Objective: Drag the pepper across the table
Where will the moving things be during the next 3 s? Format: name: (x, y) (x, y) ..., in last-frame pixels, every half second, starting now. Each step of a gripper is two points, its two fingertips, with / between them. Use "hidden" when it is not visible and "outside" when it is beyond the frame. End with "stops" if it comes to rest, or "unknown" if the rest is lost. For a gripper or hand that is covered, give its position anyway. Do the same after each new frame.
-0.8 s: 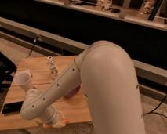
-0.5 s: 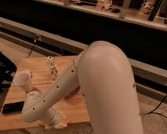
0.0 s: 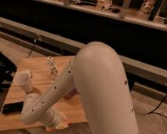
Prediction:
robot's right gripper: (66, 129)/(65, 125) (67, 131)/(66, 125) outside/(64, 119) outside/(64, 118) outside/(64, 118) outside/(64, 118) outside/(64, 115)

